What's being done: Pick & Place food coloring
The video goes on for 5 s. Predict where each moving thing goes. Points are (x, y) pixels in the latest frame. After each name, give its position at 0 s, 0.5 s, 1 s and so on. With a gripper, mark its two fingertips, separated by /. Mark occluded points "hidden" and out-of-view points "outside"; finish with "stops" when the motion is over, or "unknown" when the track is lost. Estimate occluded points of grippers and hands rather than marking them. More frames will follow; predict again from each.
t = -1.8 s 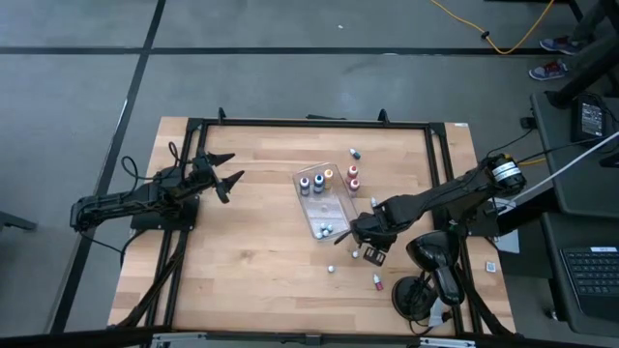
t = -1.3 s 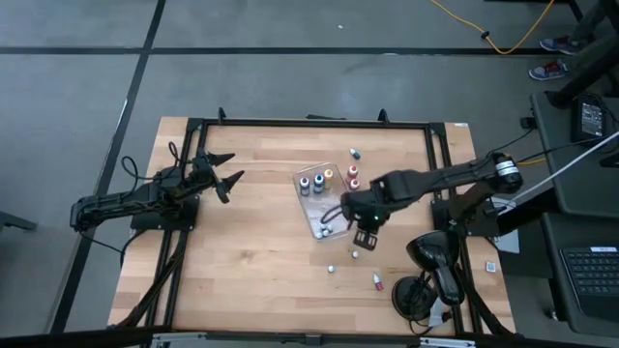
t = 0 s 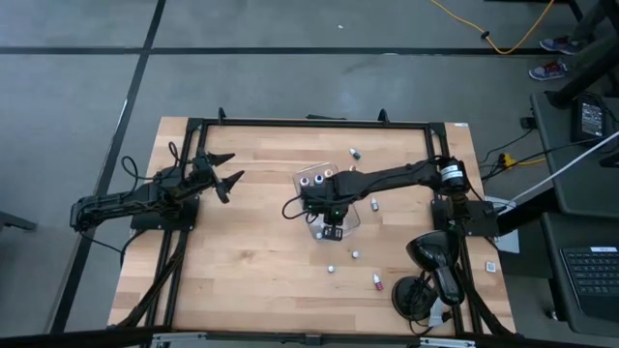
robot's right gripper: (332, 220)/(332, 217) (333, 223)/(333, 220) (332, 224)/(333, 218) (331, 220)/(334, 211) (340, 245)/(352, 233) (352, 253)/(366, 244) (350, 261)/(363, 253) (350, 260)/(361, 251) (351, 259)/(358, 253) (352, 259)/(354, 257) (349, 234)/(351, 232)

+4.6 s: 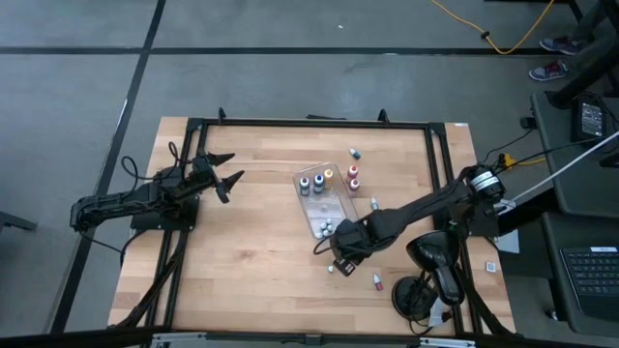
robot's right gripper: (352, 257)/(354, 255) (347, 226)/(350, 224) (340, 211)/(341, 208) (337, 217)/(338, 214) (339, 224)/(340, 221) (337, 226)/(337, 223) (334, 227)/(336, 220) (331, 219)/(338, 206) (324, 251)/(343, 239) (319, 273)/(337, 261) (323, 276)/(339, 265)

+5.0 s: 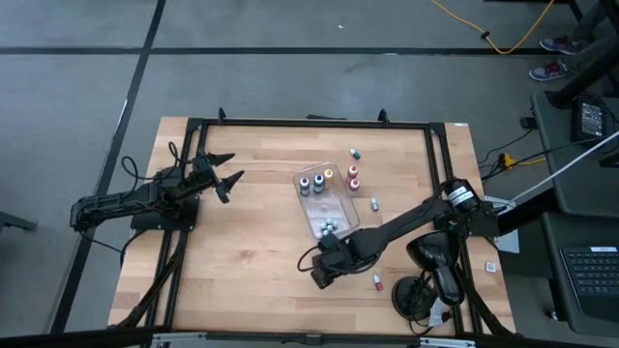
robot's right gripper: (323, 276)/(339, 265) (325, 276)/(338, 265) (324, 272)/(333, 265) (326, 273)/(333, 267) (328, 271)/(332, 268) (334, 266)/(336, 263) (334, 236)/(336, 233) (323, 212)/(325, 208) (325, 218)/(326, 214) stops

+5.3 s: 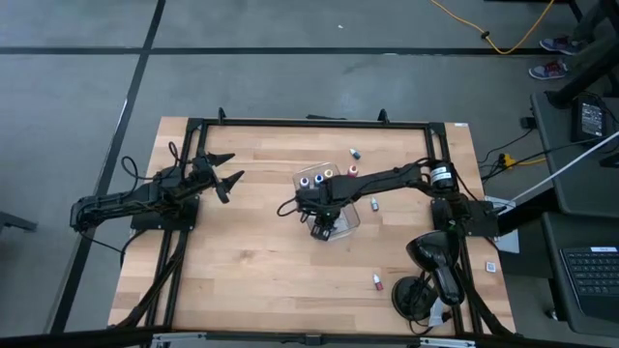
robot's right gripper: (324, 223)/(327, 216) (320, 219)/(324, 210) (327, 205)/(334, 197) (352, 190)/(361, 181) (351, 168)/(364, 157) (346, 173)/(360, 163) (346, 174)/(358, 166) (357, 170)/(362, 166) (361, 153)/(367, 149) (347, 163)/(352, 158) (328, 191)/(332, 184)

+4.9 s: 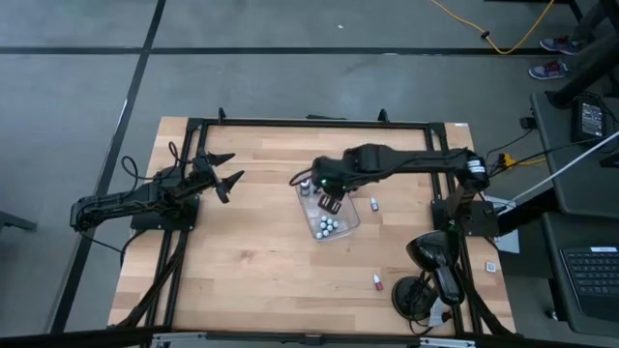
robot's right gripper: (331, 188)/(335, 181) (318, 195)/(321, 188) (313, 197)/(316, 190) (313, 194)/(320, 181) (335, 175)/(351, 165) (351, 180)/(366, 173) (348, 186)/(362, 180) (348, 185)/(362, 179) (351, 185)/(359, 182) (356, 173)/(362, 169) (345, 165)/(350, 160)

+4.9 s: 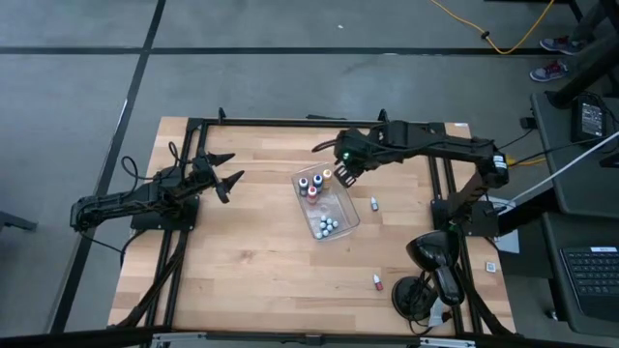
robot's right gripper: (352, 165)/(357, 160) (330, 186)/(335, 180) (325, 196)/(329, 190) (322, 190)/(327, 185) (320, 192)/(327, 183) (325, 183)/(333, 173) (347, 150)/(358, 142) (352, 150)/(361, 143) (356, 162)/(364, 155) (353, 162)/(361, 155) (357, 161)/(360, 158)

